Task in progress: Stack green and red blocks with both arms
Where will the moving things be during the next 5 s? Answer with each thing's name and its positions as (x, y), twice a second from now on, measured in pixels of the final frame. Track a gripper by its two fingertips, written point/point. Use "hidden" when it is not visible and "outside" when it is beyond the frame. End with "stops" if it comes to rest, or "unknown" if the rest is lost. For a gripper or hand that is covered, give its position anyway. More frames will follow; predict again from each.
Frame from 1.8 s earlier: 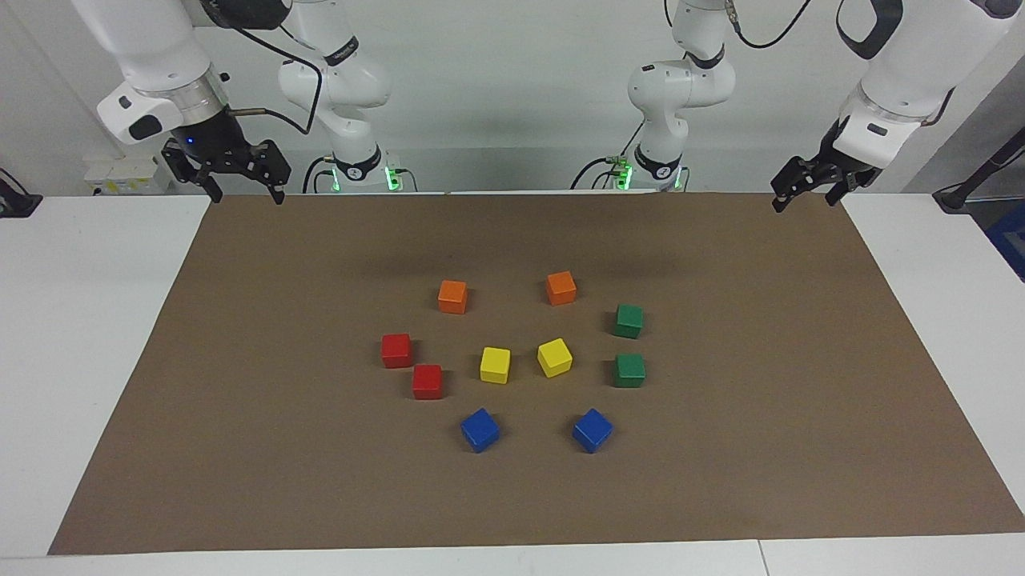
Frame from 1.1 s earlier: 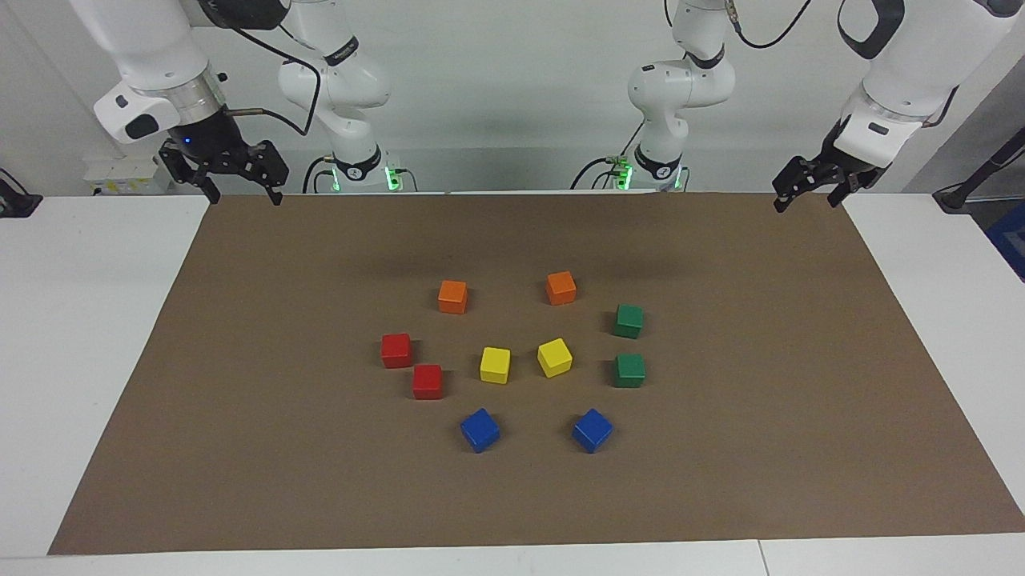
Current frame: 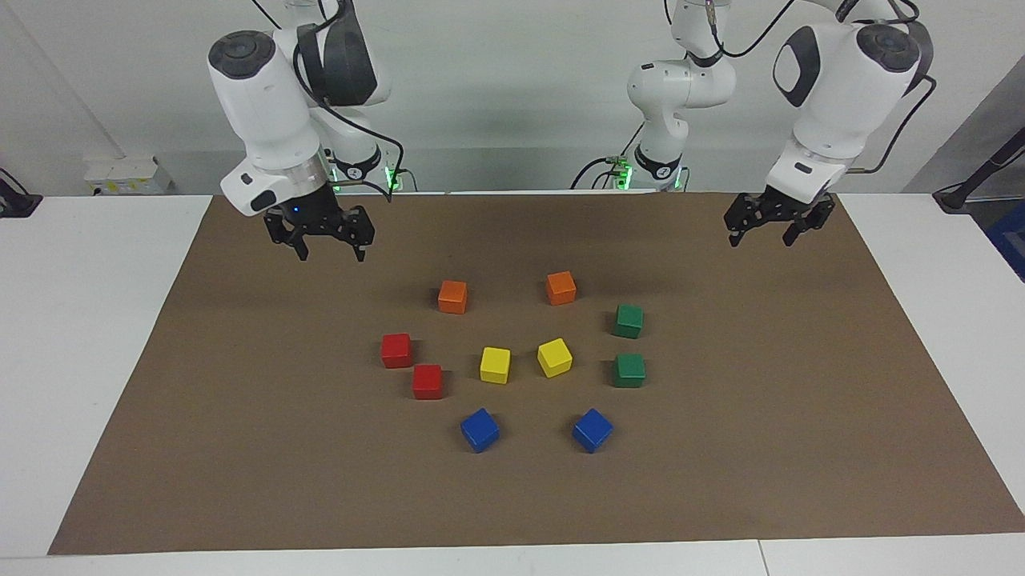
red block: (397, 350) (397, 350) (397, 350) (397, 350) (397, 350) (376, 352) (308, 357) (282, 361) (285, 363) stops
green block: (628, 322) (628, 322) (628, 322) (628, 322) (628, 322) (627, 322) (628, 322) (690, 297) (765, 279) (777, 285) (776, 295)
robot's left gripper: (738, 242)/(787, 240) (670, 283)/(717, 286) (633, 307)/(677, 309) (626, 312)/(669, 313) (608, 322)/(649, 324) (605, 326)/(644, 328) (613, 328)/(637, 329) (672, 304)/(698, 302) (752, 280)/(779, 280) (758, 295)/(782, 296) (761, 301)/(784, 301)
robot's right gripper: (306, 256)/(359, 257) (328, 308)/(377, 309) (358, 332)/(405, 330) (363, 344)/(409, 341) (382, 351)/(426, 349) (379, 355)/(406, 354) (291, 361)/(320, 359) (266, 364)/(294, 362) (273, 366)/(299, 364) (270, 365)/(309, 361) (258, 334)/(309, 329)

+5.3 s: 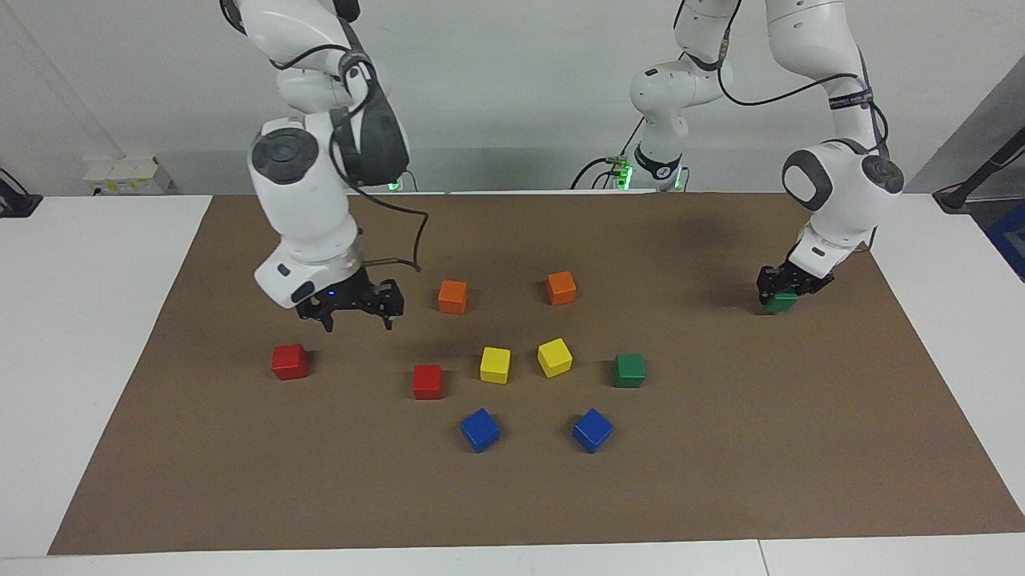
red block: (428, 381) (428, 381) (428, 381) (428, 381) (419, 373) (405, 362) (308, 338) (269, 339) (274, 346) stops
green block: (629, 370) (629, 370) (629, 370) (629, 370) (629, 370) (629, 370) (629, 370) (629, 370) (629, 370) (637, 367) (695, 341)
robot's left gripper: (766, 302)/(788, 302) (762, 304)/(784, 303) (764, 305)/(788, 304) (765, 303)/(804, 302) (742, 304)/(788, 305) (649, 329)/(696, 331) (615, 360)/(659, 362) (618, 371)/(664, 374) (610, 374)/(655, 378) (615, 374)/(641, 377) (687, 341)/(714, 341)
robot's right gripper: (331, 327)/(385, 325) (382, 368)/(433, 370) (401, 378)/(450, 381) (401, 383)/(448, 384) (403, 383)/(449, 383) (399, 366)/(426, 366) (275, 320)/(307, 317) (260, 342)/(289, 339) (264, 345)/(292, 343) stops

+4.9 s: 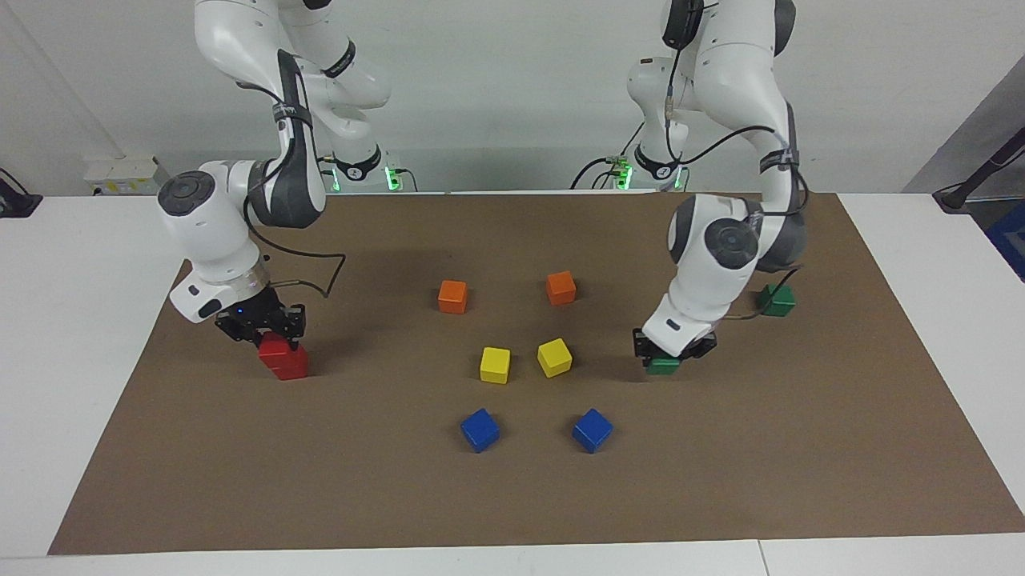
green block: (663, 358) (771, 301) (797, 296) (798, 293) (790, 290) stops
robot's left gripper: (652, 361)/(678, 362) (753, 302)/(780, 304) (787, 296)/(812, 299) (784, 296)/(809, 299) (777, 294)/(801, 297) (778, 291)/(806, 294) (777, 285)/(820, 291) (796, 265)/(843, 269) (806, 223)/(855, 223) (808, 206)/(859, 204) (782, 204)/(835, 206)
robot's right gripper: (265, 349)/(293, 347) (269, 349)/(296, 348) (269, 351)/(296, 350) (265, 351)/(292, 350) (266, 351)/(294, 349) (266, 351)/(295, 350) (254, 349)/(302, 346) (246, 335)/(296, 332) (226, 250)/(282, 248) (210, 191)/(269, 189) (209, 209)/(268, 206)

